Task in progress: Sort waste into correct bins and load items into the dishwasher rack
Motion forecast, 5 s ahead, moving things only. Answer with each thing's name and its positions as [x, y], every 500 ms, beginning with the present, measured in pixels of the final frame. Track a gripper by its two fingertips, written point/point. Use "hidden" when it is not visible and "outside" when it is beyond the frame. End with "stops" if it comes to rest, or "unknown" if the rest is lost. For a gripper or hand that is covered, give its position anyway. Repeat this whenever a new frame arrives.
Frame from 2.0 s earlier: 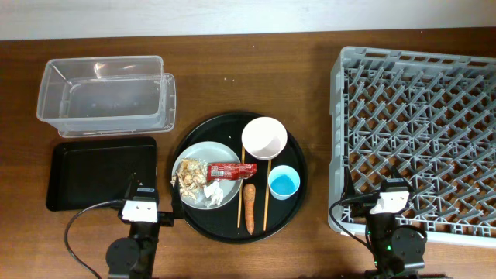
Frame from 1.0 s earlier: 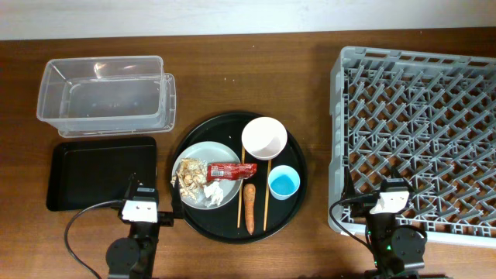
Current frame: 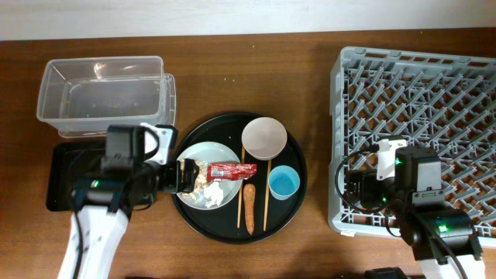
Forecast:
crumpled white tissue: [213, 194] hidden hidden hidden hidden [134, 96] stops
red wrapper: [231, 171] [231, 171] [231, 171] [231, 171] [231, 171] [231, 171] [231, 173] [201, 139] hidden hidden [154, 95]
robot's left gripper: [161, 167]/[198, 171] [204, 196]/[220, 201] [213, 194]/[213, 194] [145, 84]/[145, 84] [170, 104]/[193, 104] [209, 155]/[234, 179] [219, 158]/[239, 182] [228, 153]/[228, 153] [136, 77]/[139, 78] [198, 119]/[230, 127] [262, 175]/[275, 183]
robot's right gripper: [348, 174]/[389, 169] [348, 174]/[389, 169] [348, 174]/[389, 169] [348, 173]/[389, 169] [348, 173]/[389, 169] [348, 173]/[389, 169] [348, 173]/[389, 169] [348, 173]/[389, 169] [348, 173]/[389, 169] [348, 174]/[389, 170] [361, 182]/[403, 189]

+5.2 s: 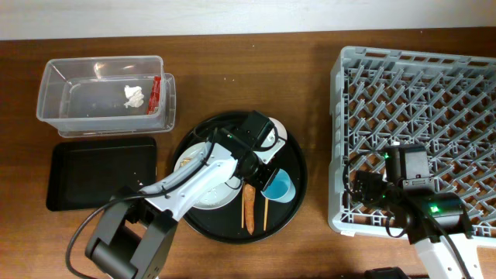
blue cup: [278, 185] [276, 144] [284, 136] [289, 137] [303, 142] [402, 166] [455, 183] [446, 188] stops
robot's left gripper: [268, 181]/[268, 181] [257, 129]/[257, 129] [275, 135]/[275, 135] [281, 137]/[281, 137] [260, 131]/[270, 131] [163, 136]/[188, 132] [163, 136]/[188, 132] [158, 143]/[189, 137] stops
robot's right gripper: [360, 182]/[402, 189] [298, 153]/[322, 134] [289, 159]/[297, 131] [291, 153]/[295, 133] [293, 147]/[300, 134] [422, 152]/[442, 162] [446, 175]/[474, 201] [341, 113]/[373, 114] [282, 135]/[292, 135] [346, 87]/[347, 87] outside

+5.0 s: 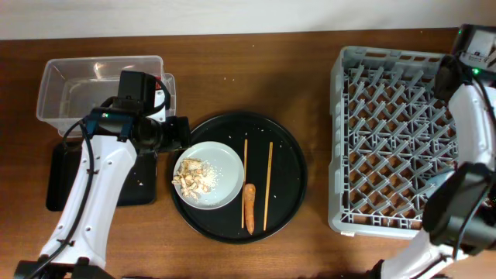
pale pink bowl: hidden [457, 104] hidden [428, 113] stops
wooden chopstick: [268, 186] [268, 186] [268, 186] [268, 186] [272, 185] [281, 180] [334, 149] [345, 163] hidden hidden hidden
food scraps: [195, 178] [195, 178] [195, 178] [195, 178] [193, 182] [191, 186] stops
robot's left gripper: [157, 143]/[189, 138] [157, 145]/[189, 140] [155, 146]/[191, 140] [147, 149]/[187, 143] [146, 149]/[186, 143] [146, 149]/[186, 143] [146, 150]/[186, 144] [146, 150]/[186, 144] [202, 159]/[240, 165] [245, 213]/[282, 204] [249, 208]/[278, 201]
robot's right gripper: outside [480, 110]/[480, 110] [439, 116]/[468, 125] [267, 161]/[294, 159] [262, 176]/[282, 176] [275, 174]/[275, 174] [355, 140]/[355, 140] [347, 148]/[362, 148] [379, 137]/[412, 146] stops

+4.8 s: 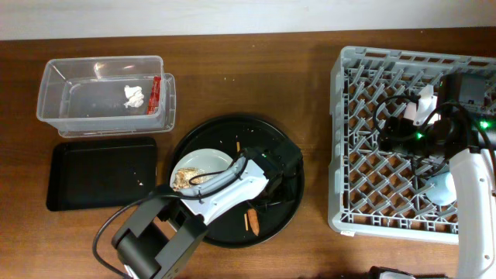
wooden chopstick: [243, 186] [243, 186] [243, 186] [243, 186] [243, 186] [243, 186] [243, 186] [246, 185] [264, 179] [300, 161] [350, 147]
carrot: [251, 209] [260, 208] [166, 174] [107, 177] [89, 184] stops
robot's left gripper: [246, 209]/[282, 200] [256, 205]/[266, 203] [192, 162]/[200, 159] [72, 178]/[76, 171] [81, 188]/[98, 165] [108, 176]/[138, 157] [108, 176]/[138, 157] [108, 176]/[138, 157] [108, 177]/[138, 158] [108, 178]/[139, 159] [139, 172]/[173, 157]
robot's right gripper: [379, 138]/[411, 147] [379, 138]/[411, 147] [379, 138]/[411, 147] [379, 138]/[411, 147] [373, 137]/[405, 145] [252, 181]/[280, 169] [244, 200]/[272, 190] [239, 202]/[266, 195] [258, 195]/[262, 194] [309, 162]/[309, 162] [348, 165]/[350, 165]

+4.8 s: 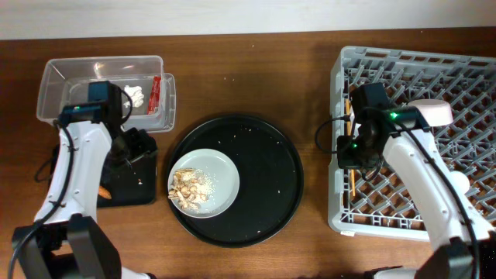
light grey plate: [204, 184] [204, 184] [204, 184] [204, 184] [193, 171] [159, 159] [134, 156] [126, 156] [120, 153] [133, 154] [176, 158]
food scraps: [190, 189] [190, 189] [190, 189] [190, 189] [178, 176] [150, 168] [127, 169] [121, 172] stops
robot's left gripper: [119, 176]/[150, 157] [169, 168]/[205, 161] [225, 182]/[253, 180] [235, 184]/[240, 183] [226, 178]/[226, 178] [194, 155]/[194, 155] [161, 143]/[161, 143] [114, 133]/[114, 133] [112, 129]/[112, 129] [124, 129]/[124, 129] [241, 137]/[241, 137]
robot's right gripper: [351, 160]/[351, 160] [348, 163]/[363, 164] [360, 159]/[381, 162] [360, 159]/[381, 162] stops

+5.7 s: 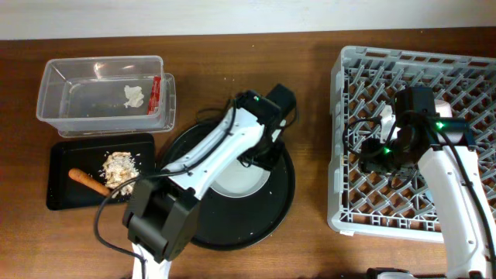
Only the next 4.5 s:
light grey plate: [236, 164] [236, 164] [236, 164] [247, 153] [274, 126] hidden [383, 113] stops
robot's left gripper: [254, 166]/[269, 171] [137, 149]/[158, 146] [110, 179]/[145, 166] [111, 178]/[147, 164] [112, 177]/[149, 163] [112, 176]/[149, 162] [112, 175]/[149, 161] [118, 165]/[154, 153] [128, 182]/[169, 176] [114, 192]/[160, 190]
robot's right gripper: [360, 163]/[382, 166] [300, 141]/[323, 136] [263, 162]/[283, 159] [270, 166]/[270, 166] [312, 124]/[312, 124] [447, 96]/[447, 97] [411, 106]/[411, 106] [393, 117]/[432, 128] [360, 151]/[400, 151] [359, 186]/[401, 184]

